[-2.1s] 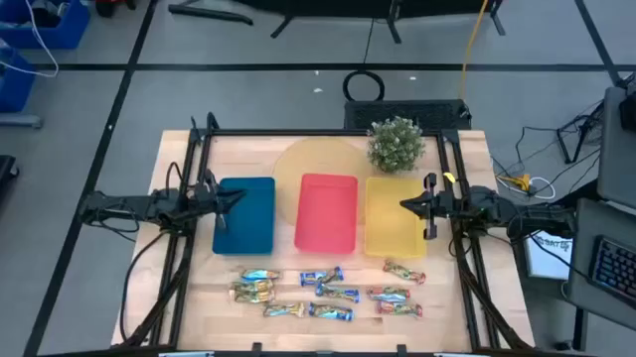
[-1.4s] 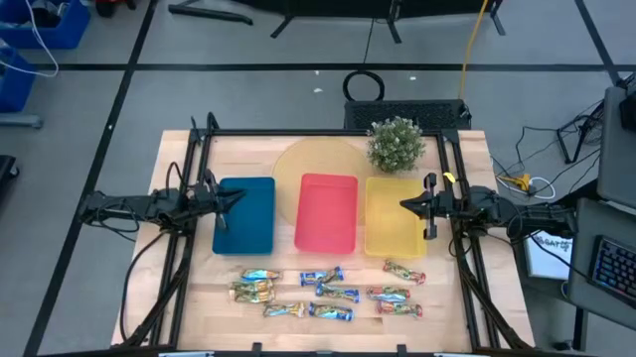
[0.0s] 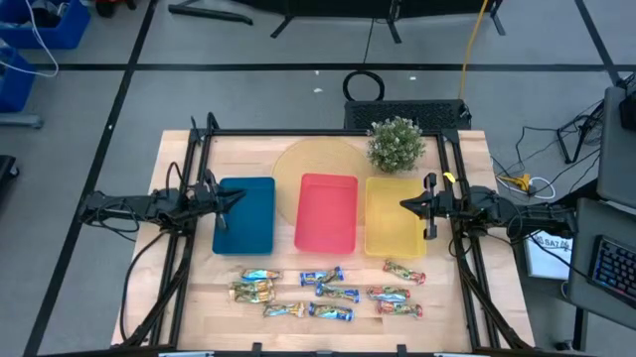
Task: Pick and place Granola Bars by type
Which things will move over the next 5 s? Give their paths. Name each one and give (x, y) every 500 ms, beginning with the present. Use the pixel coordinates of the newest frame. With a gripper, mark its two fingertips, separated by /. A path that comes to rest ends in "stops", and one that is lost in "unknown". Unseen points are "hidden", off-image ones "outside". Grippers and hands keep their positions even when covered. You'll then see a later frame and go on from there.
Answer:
robot's left gripper: (246, 190)/(247, 194) (246, 190)/(247, 194) (246, 190)/(247, 194) (246, 190)/(247, 194) (246, 190)/(247, 194) (246, 190)/(247, 194) (246, 190)/(247, 194) (245, 190)/(246, 193) (246, 191)/(247, 195) (245, 197)/(246, 201) (248, 205)/(248, 209)
robot's right gripper: (397, 206)/(397, 206) (397, 206)/(397, 206) (397, 206)/(397, 206) (397, 206)/(397, 206) (397, 206)/(397, 206) (397, 206)/(397, 206) (397, 206)/(397, 206) (398, 204)/(398, 204) (398, 204)/(398, 204) (400, 187)/(400, 187) (397, 187)/(397, 187)

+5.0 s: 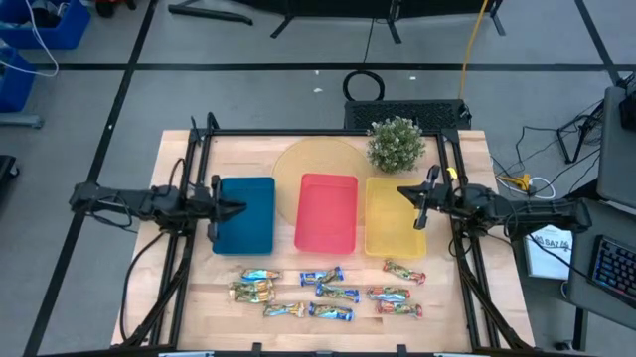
gold-ended granola bar: (284, 309) (284, 309) (284, 309) (284, 309) (284, 309) hidden hidden hidden hidden (314, 254) hidden
robot's left gripper: (248, 205)/(248, 209) (261, 215)/(261, 219) (261, 222)/(261, 233) (262, 256)/(265, 270) (279, 293)/(279, 311) (281, 304)/(281, 324) (280, 306)/(279, 323) (282, 312)/(282, 317) (285, 302)/(284, 306) (322, 222)/(321, 226) (325, 220)/(325, 224)

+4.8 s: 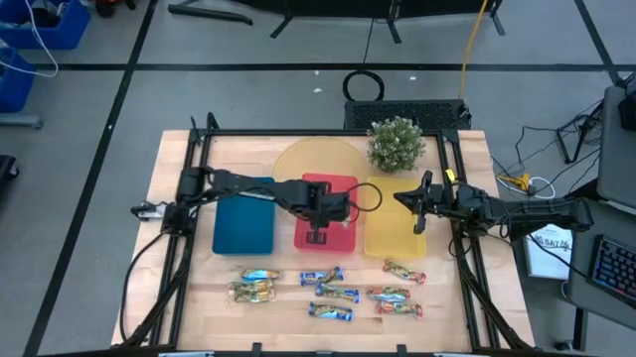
gold-ended granola bar: (252, 296) (252, 296) (252, 296) (252, 296) (252, 296) (252, 296) (257, 300) (265, 309) (274, 317) (299, 269) (328, 206)
robot's left gripper: (327, 216)/(327, 219) (327, 222)/(327, 229) (301, 208)/(300, 224) (242, 242)/(246, 259) (241, 284)/(242, 301) (242, 294)/(243, 310) (244, 294)/(244, 310) (245, 300)/(245, 310) (263, 312)/(262, 317) (321, 230)/(320, 234) (323, 206)/(323, 209)

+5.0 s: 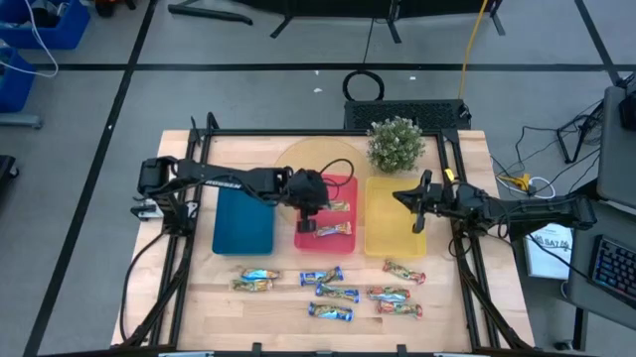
gold-ended granola bar: (328, 206) (327, 218) (325, 224) stops
gold-ended granola bar: (251, 285) (251, 285) (251, 285) (251, 285) hidden (251, 285) (251, 285) hidden (315, 279) (327, 225) (325, 215)
robot's left gripper: (323, 206)/(323, 209) (321, 218)/(320, 221) (319, 219)/(318, 228) (288, 216)/(286, 233) (256, 264)/(257, 277) (241, 280)/(242, 298) (245, 284)/(244, 298) (251, 297)/(250, 302) (293, 283)/(291, 288) (324, 222)/(323, 225) (321, 211)/(320, 214)

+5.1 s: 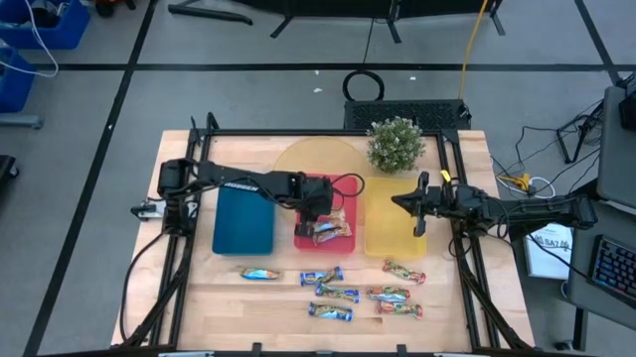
gold and light blue granola bar: (259, 274) (259, 274) (259, 274) (259, 274) (259, 274) (259, 274) (259, 274) (260, 274) (261, 274) (261, 275) (283, 251)
blue tray: (244, 216) (244, 216) (244, 216) (244, 216) (244, 216) (244, 216) (244, 216) (247, 215) (252, 212) (257, 209) (257, 209)
robot's left gripper: (320, 213)/(319, 216) (320, 222)/(319, 227) (336, 211)/(332, 227) (284, 202)/(284, 222) (239, 249)/(239, 250) (250, 273)/(251, 274) (249, 276)/(249, 292) (251, 268)/(250, 285) (253, 267)/(251, 283) (254, 273)/(254, 284) (259, 284)/(258, 288)

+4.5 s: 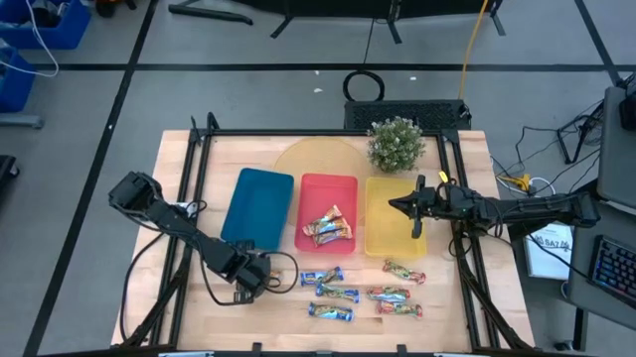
gold and light blue granola bar: (261, 275) (283, 251) (305, 227) (324, 219) (332, 227) stops
robot's left gripper: (254, 273)/(254, 284) (259, 284)/(258, 288) (313, 236)/(313, 241) (324, 221)/(324, 224) (331, 215)/(327, 229) (268, 229)/(264, 248) (244, 241)/(242, 256) (239, 242)/(239, 257) (246, 252)/(246, 253) (243, 255)/(243, 257) (239, 256)/(239, 257)

